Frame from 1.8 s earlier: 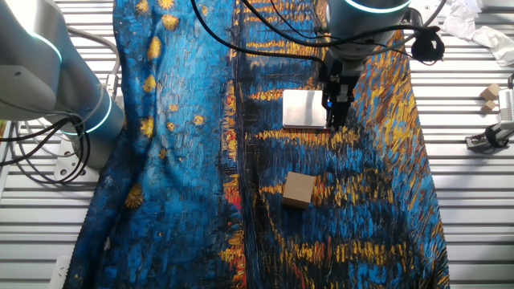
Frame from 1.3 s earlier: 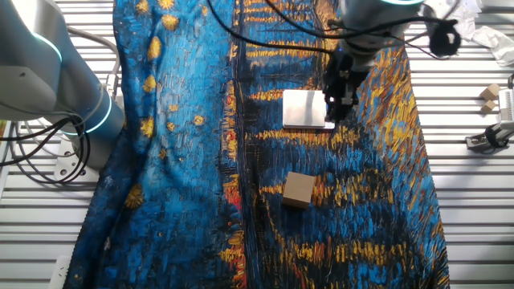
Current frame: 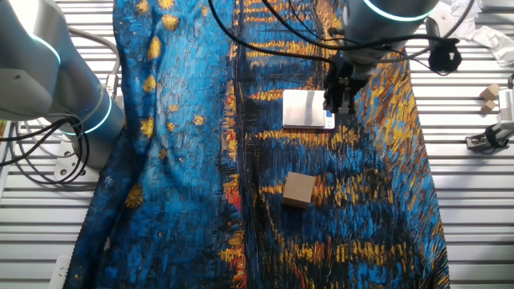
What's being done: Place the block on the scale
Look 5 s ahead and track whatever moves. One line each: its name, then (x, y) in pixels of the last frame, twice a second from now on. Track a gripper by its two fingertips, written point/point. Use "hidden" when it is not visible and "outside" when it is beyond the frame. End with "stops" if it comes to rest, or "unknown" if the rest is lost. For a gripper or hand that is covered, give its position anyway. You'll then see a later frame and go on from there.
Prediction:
gripper: (326, 107)/(326, 107) (326, 107)/(326, 107) (327, 108)/(327, 108) (334, 136)/(334, 136) (330, 158)/(330, 158) (335, 160)/(335, 160) (333, 160)/(333, 160) (335, 157)/(335, 157) stops

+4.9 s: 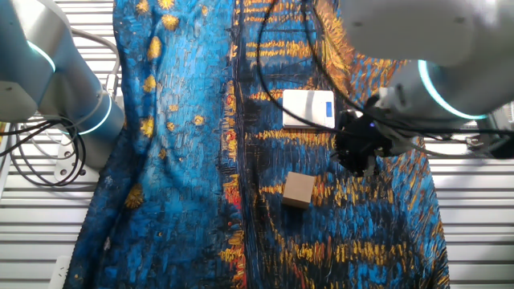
gripper: (334, 156)/(334, 156) (335, 156)/(335, 156) (328, 167)/(328, 167) (319, 176)/(319, 176) (312, 181)/(312, 181) (309, 182)/(309, 182) (308, 179)/(308, 183) (307, 173)/(308, 190) (307, 169)/(308, 196) stops

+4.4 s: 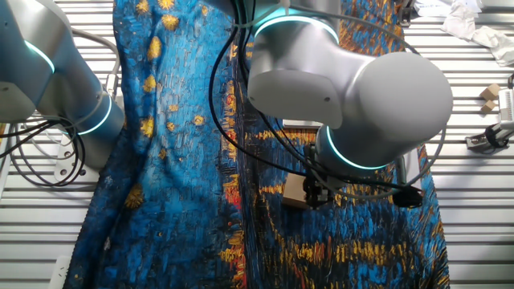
brown wooden block: (298, 190) (298, 190) (298, 190) (298, 190) (298, 190) (298, 190) (298, 190) (298, 190) (298, 190) (301, 186) (308, 176)
gripper: (307, 169)/(308, 196) (307, 169)/(308, 196) (307, 164)/(308, 200) (306, 166)/(307, 201) (304, 168)/(305, 202) (301, 172)/(302, 207) (300, 173)/(301, 208) (299, 174)/(299, 208) (298, 175)/(298, 206) (299, 179)/(300, 204) (303, 168)/(305, 195)

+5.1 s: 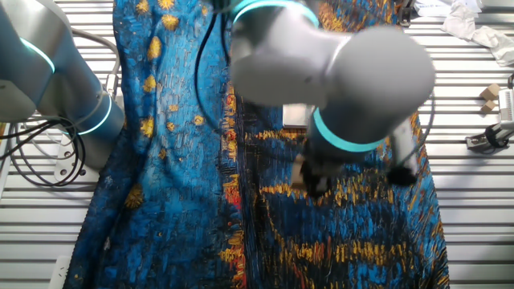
brown wooden block: (309, 174) (318, 156) (327, 138) (331, 131) (331, 131) (334, 128) (343, 119) (352, 110) (359, 103) (356, 104) (350, 102)
gripper: (309, 159)/(310, 185) (326, 130)/(325, 155) (333, 120)/(331, 145) (333, 121)/(332, 146) (329, 121)/(333, 146) (330, 117)/(334, 142) (343, 97)/(345, 120) (351, 90)/(351, 114) (358, 94)/(359, 118) (357, 94)/(360, 118) (339, 89)/(341, 113)

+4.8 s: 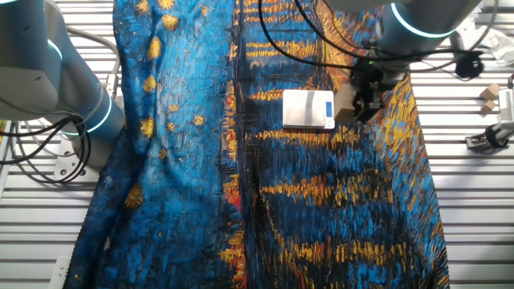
brown wooden block: (354, 104) (343, 98) (331, 91) (324, 87) (320, 94) (323, 100) stops
gripper: (348, 93)/(352, 117) (334, 79)/(336, 101) (324, 77)/(325, 100) (322, 79)/(324, 101) (318, 85)/(320, 107) (318, 85)/(320, 107) (318, 85)/(320, 107) (318, 85)/(320, 107) (318, 85)/(320, 107) (334, 78)/(336, 108) (355, 81)/(356, 95)

